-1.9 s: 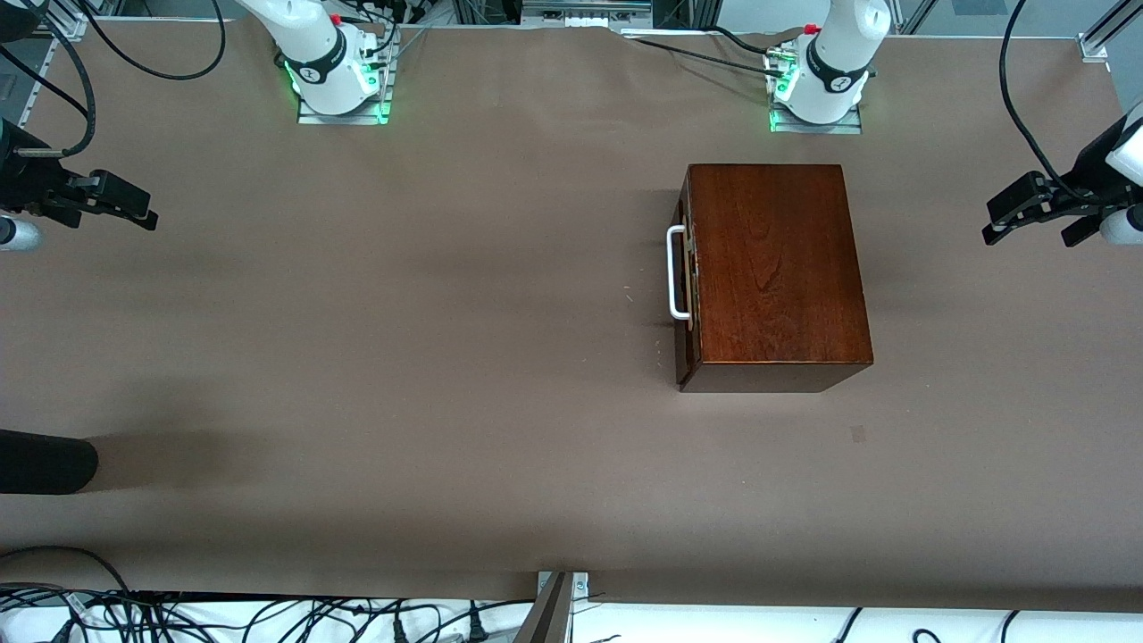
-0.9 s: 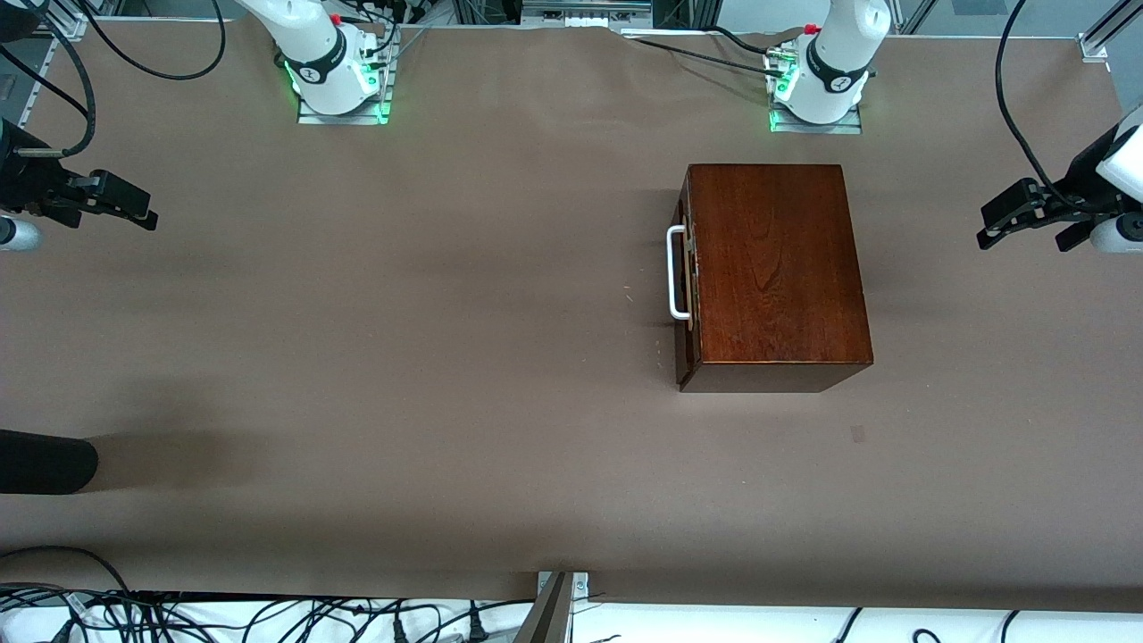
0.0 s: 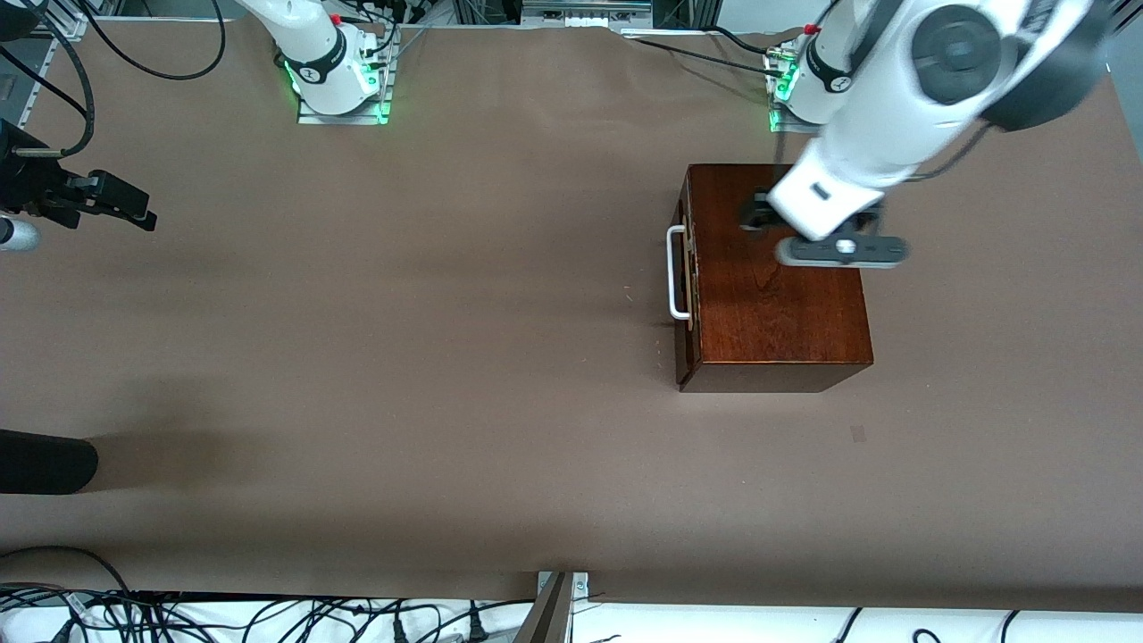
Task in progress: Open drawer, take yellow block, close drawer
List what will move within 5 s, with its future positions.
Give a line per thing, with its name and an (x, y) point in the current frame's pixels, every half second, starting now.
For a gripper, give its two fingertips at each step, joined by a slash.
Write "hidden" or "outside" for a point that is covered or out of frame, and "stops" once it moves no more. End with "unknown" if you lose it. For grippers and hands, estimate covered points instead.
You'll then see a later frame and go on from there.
wooden drawer with white handle: (763, 273) (763, 273) (763, 273) (763, 273) (763, 273) (763, 273) (763, 273) (761, 273) (758, 273) (751, 273) (728, 273)
robot's left gripper: (752, 232)/(817, 234) (639, 233)/(697, 236) (613, 256)/(666, 260) (614, 255)/(666, 259) (620, 261)/(670, 263) (626, 266)/(676, 267) (625, 266)/(676, 267) (625, 266)/(675, 266) (622, 265)/(671, 263) (612, 265)/(661, 263) (587, 259)/(635, 257)

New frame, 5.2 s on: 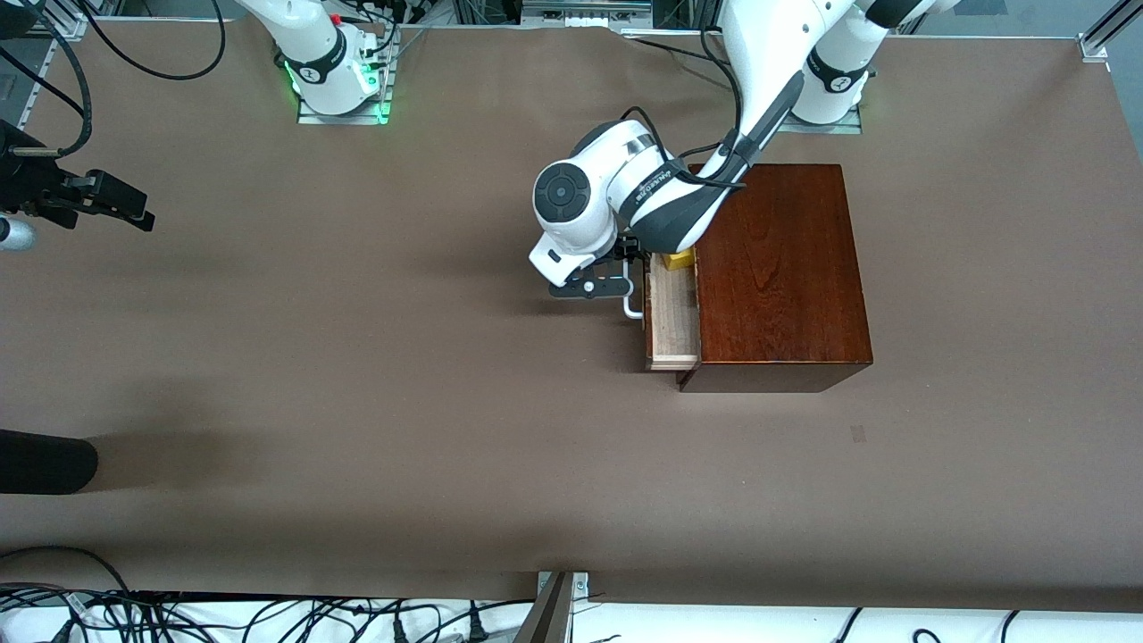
wooden drawer with white handle: (718, 273) (707, 273) (696, 273) (684, 273) (676, 273) stops
yellow block: (680, 252) (671, 250) (660, 249) (647, 248) (638, 248) stops
robot's left gripper: (578, 259)/(627, 257) (569, 259)/(617, 257) (555, 258)/(603, 257) (547, 258)/(595, 257) (536, 253)/(585, 254) (538, 242)/(588, 245) (548, 213)/(604, 214) (619, 233)/(683, 228) (752, 220)/(824, 221) (846, 208)/(921, 211) (898, 194)/(974, 195)
robot's right gripper: (78, 222)/(148, 224) (78, 222)/(148, 224) (77, 222)/(147, 224) (77, 221)/(147, 224) (76, 221)/(146, 224) (67, 220)/(137, 224) (66, 219)/(135, 225) (136, 209)/(197, 232) (235, 188)/(285, 224) (387, 166)/(419, 215) (547, 162)/(559, 213)

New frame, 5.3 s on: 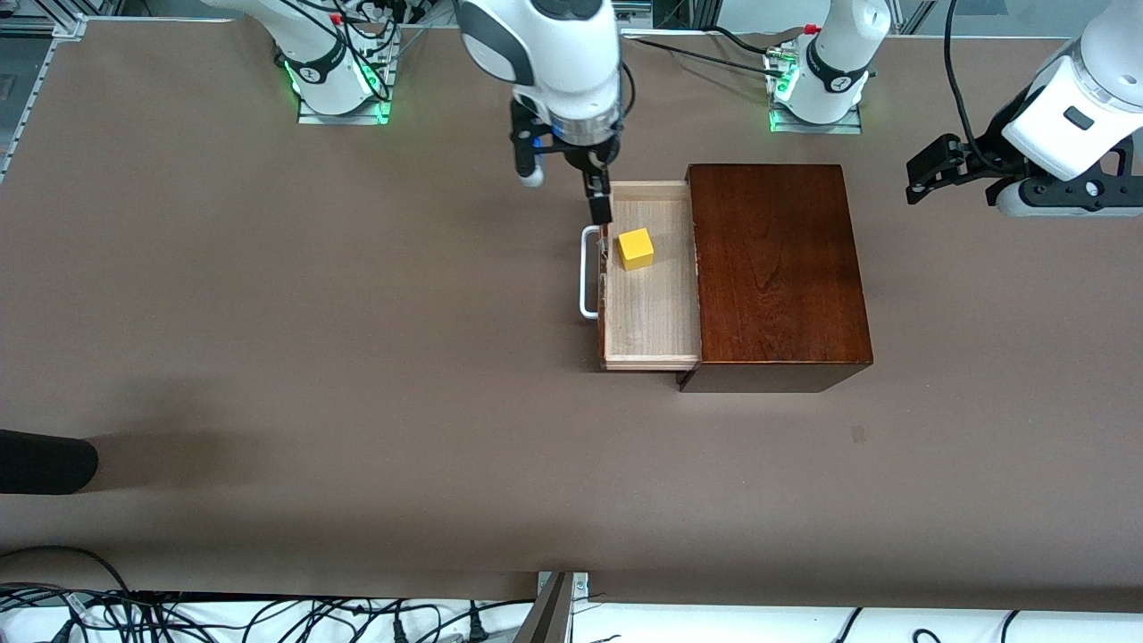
yellow block: (636, 248) (636, 248) (635, 248) (616, 247) (552, 251) (489, 254) (436, 260) (395, 270) (363, 279) (379, 283) (395, 288)
robot's left gripper: (910, 197)/(984, 197) (930, 214)/(1003, 211) (944, 221)/(1016, 217) (939, 230)/(1011, 226) (940, 230)/(1012, 226) (940, 231)/(1012, 226) (943, 232)/(1016, 228) (940, 236)/(1012, 232) (929, 242)/(1001, 238) stops
robot's right gripper: (593, 172)/(601, 221) (625, 201)/(634, 247) (628, 215)/(638, 258) (631, 232)/(636, 258) (630, 224)/(633, 252) (520, 228)/(529, 261) (386, 237)/(407, 265) (325, 255)/(352, 271) (352, 274)/(379, 280) (385, 288)/(410, 290) (375, 285)/(420, 288)

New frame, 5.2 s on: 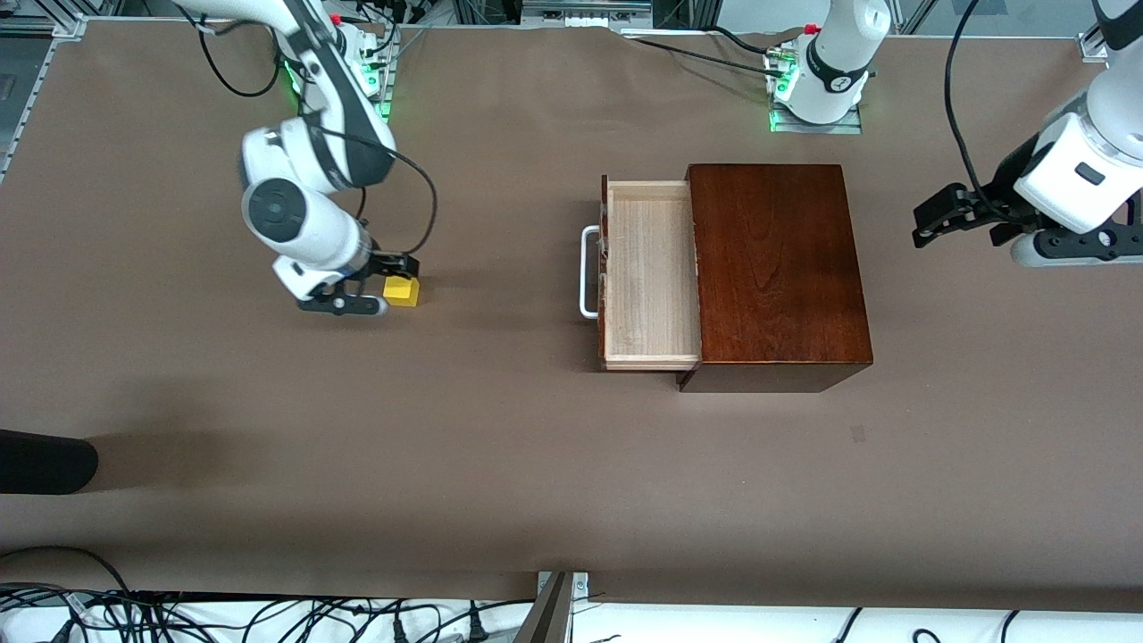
robot's left gripper: (917, 240)/(989, 238) (837, 225)/(907, 216) (699, 205)/(761, 183) (590, 197)/(639, 162) (538, 223)/(572, 183) (552, 256)/(581, 214) (556, 266)/(580, 223) (565, 276)/(588, 232) (567, 276)/(588, 235) (574, 267)/(587, 243) (570, 262)/(577, 251)
robot's right gripper: (358, 272)/(406, 275) (260, 248)/(315, 252) (156, 210)/(215, 218) (96, 193)/(163, 204) (78, 199)/(146, 208) (81, 210)/(149, 218) (83, 216)/(152, 223) stops

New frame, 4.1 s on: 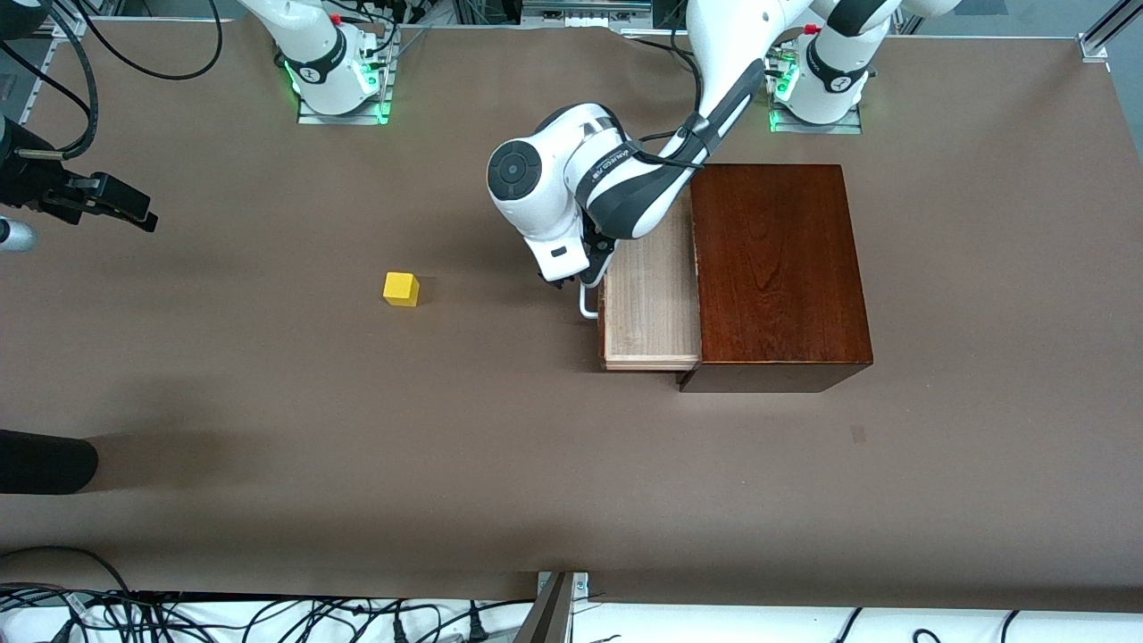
wooden drawer with white handle: (673, 273) (673, 273) (673, 273) (673, 273) (674, 273) (685, 274) (697, 275) stops
robot's left gripper: (567, 276)/(588, 235) (574, 267)/(587, 243) (570, 260)/(574, 253) (565, 255)/(565, 255) (572, 266)/(573, 265) (578, 270)/(578, 270) (602, 270)/(602, 269) (622, 267)/(622, 266) (616, 259)/(617, 258) (594, 277)/(594, 277) (597, 282)/(598, 282)

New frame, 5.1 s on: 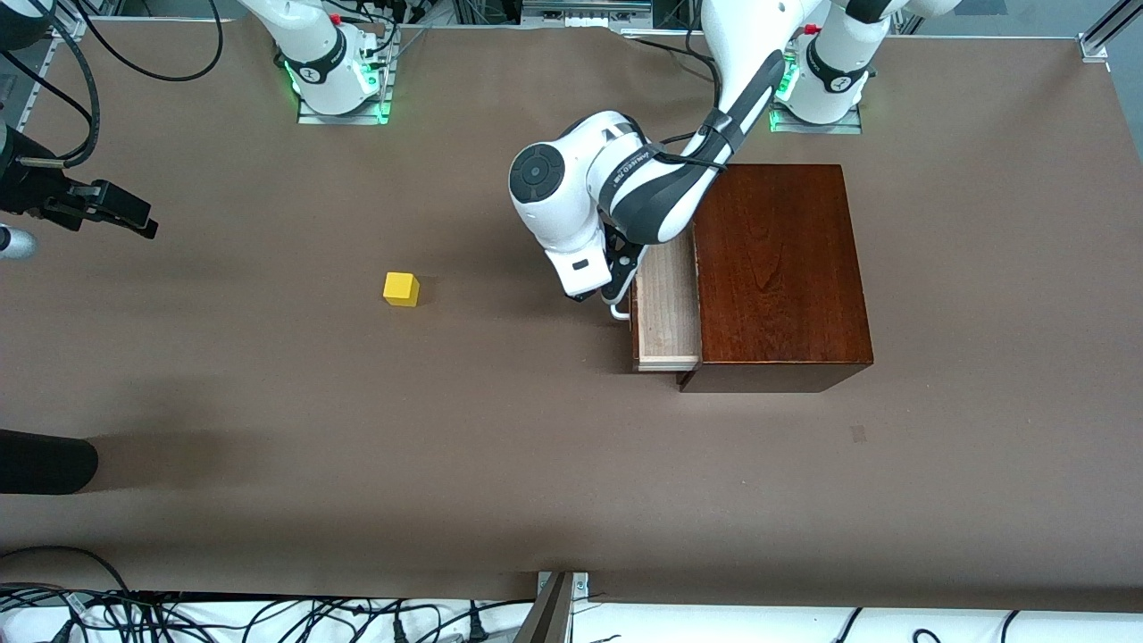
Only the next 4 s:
wooden drawer with white handle: (704, 273) (720, 275) (755, 273) stops
robot's left gripper: (600, 283)/(601, 283) (614, 285)/(614, 284) (645, 283)/(645, 282) (660, 285)/(660, 285) (644, 277)/(655, 262) (666, 278)/(713, 241) (756, 253)/(819, 222) (858, 234)/(932, 222) (934, 219)/(1009, 223)

